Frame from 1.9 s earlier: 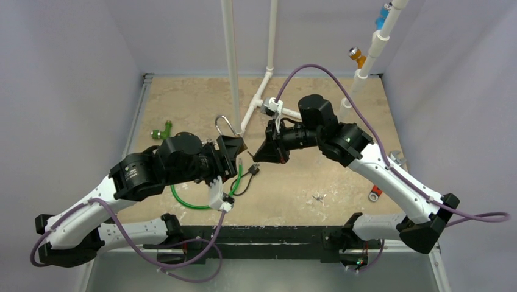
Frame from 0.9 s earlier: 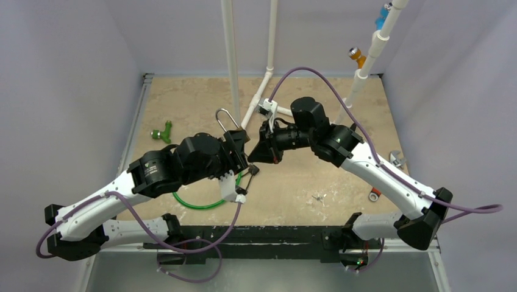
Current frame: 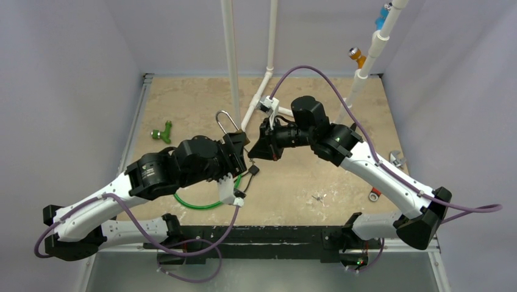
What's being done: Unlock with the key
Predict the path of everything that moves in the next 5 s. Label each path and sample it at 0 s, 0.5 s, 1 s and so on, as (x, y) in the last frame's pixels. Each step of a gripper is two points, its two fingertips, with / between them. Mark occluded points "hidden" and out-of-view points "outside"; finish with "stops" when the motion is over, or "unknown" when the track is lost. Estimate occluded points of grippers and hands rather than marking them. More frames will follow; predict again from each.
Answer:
brass padlock with long shackle: (232, 131) (232, 132) (231, 130) (231, 129) (229, 127) (231, 127) (233, 126) (234, 127) (238, 128) (238, 125) (246, 131)
silver padlock keys on ring: (249, 155) (248, 155) (248, 154) (248, 153) (246, 152) (248, 151) (250, 149) (251, 147) (256, 150) (259, 143) (266, 146)
robot's left gripper: (244, 136)/(234, 143) (244, 137)/(234, 144) (244, 134)/(233, 142) (244, 133)/(233, 140) (243, 130)/(232, 138) (244, 130)/(234, 138) (245, 129)/(235, 137) (247, 128)/(239, 139) (249, 130)/(243, 142) (251, 125)/(245, 137) (250, 116)/(245, 141)
robot's right gripper: (248, 154)/(249, 153) (248, 154)/(249, 153) (248, 152)/(248, 151) (247, 150)/(248, 150) (246, 148)/(246, 147) (247, 143)/(247, 142) (247, 140)/(247, 139) (246, 138)/(251, 131) (249, 136)/(255, 124) (246, 131)/(249, 126) (252, 132)/(253, 130)

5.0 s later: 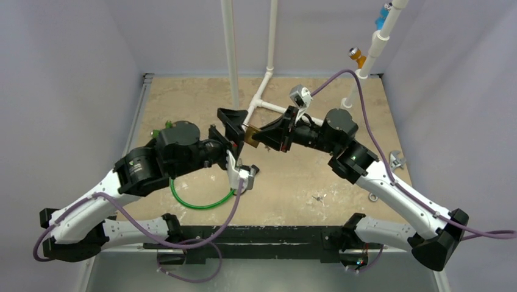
brass padlock with long shackle: (246, 132) (252, 144) (245, 151) (246, 154) (244, 155) (240, 150) (239, 140) (238, 130) (238, 130) (235, 134) (233, 137)
silver padlock keys on ring: (267, 146) (274, 156) (265, 158) hidden (264, 162) (261, 155) (259, 140) (256, 126) (257, 129) (253, 129) (250, 135)
robot's left gripper: (247, 112)/(244, 141) (244, 130)/(242, 165) (249, 151)/(247, 164) (251, 158)/(250, 163) (247, 150)/(246, 154) (245, 150)/(244, 155) (244, 140)/(244, 144) (241, 129)/(243, 133) (241, 130)/(242, 134) (239, 134)/(241, 138) (237, 137)/(238, 141)
robot's right gripper: (253, 133)/(255, 131) (259, 144)/(260, 141) (250, 150)/(251, 146) (249, 155)/(250, 150) (268, 137)/(271, 128) (263, 133)/(264, 132) (266, 124)/(267, 123) (258, 122)/(259, 122) (259, 118)/(261, 117) (251, 121)/(252, 120) (248, 123)/(251, 121)

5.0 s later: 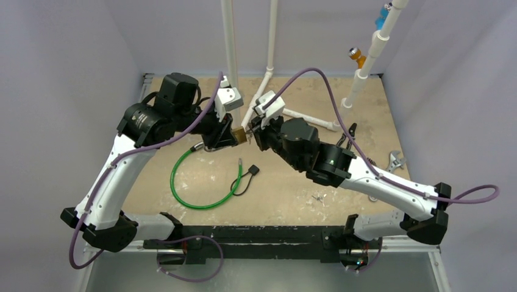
silver padlock keys on ring: (250, 135) (256, 143) (254, 147) (253, 145) (250, 143) (246, 142) (245, 140) stops
robot's right gripper: (248, 123)/(252, 121) (269, 126)/(276, 113) (259, 143)/(261, 129) (254, 144)/(255, 134) (253, 139)/(253, 138) (247, 135)/(247, 134) (244, 137)/(244, 137) (246, 140)/(248, 130) (254, 135)/(256, 120) (251, 136)/(252, 125) (252, 139)/(252, 130)

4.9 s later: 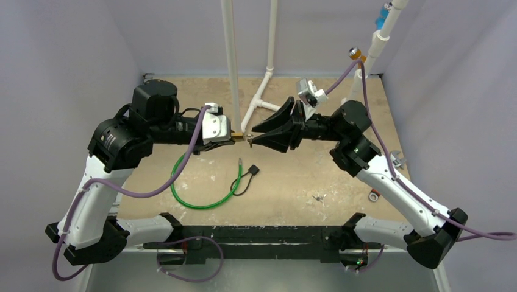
brass padlock with long shackle: (230, 136) (230, 137) (229, 140) (225, 142) (238, 144) (245, 137) (244, 139) (242, 141) (244, 136) (245, 135) (252, 133)
silver padlock keys on ring: (250, 139) (249, 140) (247, 143) (243, 148) (259, 147) (269, 138) hidden hidden hidden hidden (273, 141)
robot's left gripper: (235, 135)/(235, 140) (236, 136)/(236, 142) (234, 138)/(233, 144) (232, 137)/(231, 142) (245, 141)/(244, 147) (251, 135)/(252, 141) (253, 140)/(252, 145) (243, 117)/(246, 154) (229, 129)/(231, 164) (229, 128)/(230, 131) (235, 125)/(235, 126)
robot's right gripper: (253, 139)/(252, 129) (246, 140)/(246, 137) (242, 142)/(242, 140) (239, 145)/(239, 143) (255, 149)/(256, 123) (256, 149)/(256, 124) (252, 140)/(252, 135) (252, 139)/(253, 134) (254, 135)/(255, 130) (254, 135)/(255, 130) (260, 133)/(261, 131)

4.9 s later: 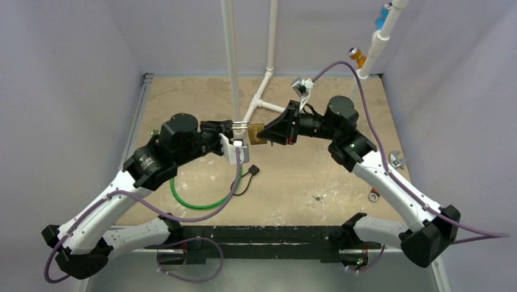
brass padlock with long shackle: (250, 132) (262, 138) (274, 150) (278, 152) (279, 154) hidden (281, 160) (281, 160) stops
silver padlock keys on ring: (271, 140) (281, 144) (288, 155) hidden hidden hidden hidden hidden (292, 161) stops
robot's left gripper: (233, 124)/(234, 126) (246, 130)/(245, 133) (260, 145)/(258, 148) (267, 154)/(262, 160) (267, 152)/(260, 163) (262, 136)/(260, 151) (272, 168)/(270, 173) (265, 158)/(264, 163) (266, 152)/(265, 160) (249, 140)/(249, 151) (227, 121)/(233, 149)
robot's right gripper: (258, 132)/(259, 130) (269, 137)/(270, 137) (278, 147)/(280, 149) (282, 147)/(285, 149) (282, 146)/(285, 147) (283, 149)/(286, 150) (284, 150)/(287, 151) (285, 151)/(287, 152) (284, 152)/(289, 155) (286, 152)/(300, 157) (301, 144)/(315, 146)

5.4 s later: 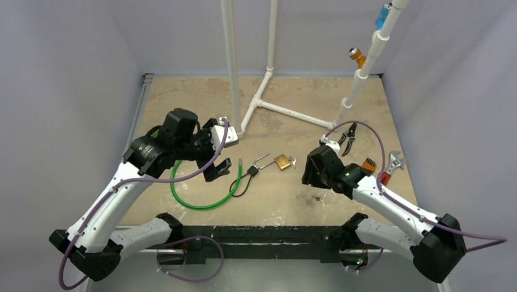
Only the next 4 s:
small silver keys: (318, 198) hidden hidden hidden (307, 186) (283, 164) (265, 156) (260, 161) (260, 165)
robot's left gripper: (221, 145)/(229, 171) (227, 152)/(232, 181) (229, 152)/(233, 181) (229, 152)/(233, 181) (231, 153)/(233, 182) (248, 144)/(251, 174) (253, 133)/(255, 161) (258, 150)/(253, 167) (260, 156)/(256, 165)
robot's right gripper: (303, 178)/(315, 180) (313, 192)/(324, 197) (316, 195)/(323, 198) (316, 193)/(318, 194) (312, 190)/(313, 191) (282, 150)/(283, 150) (268, 152)/(268, 152) (263, 160)/(263, 159) (263, 163)/(264, 162)

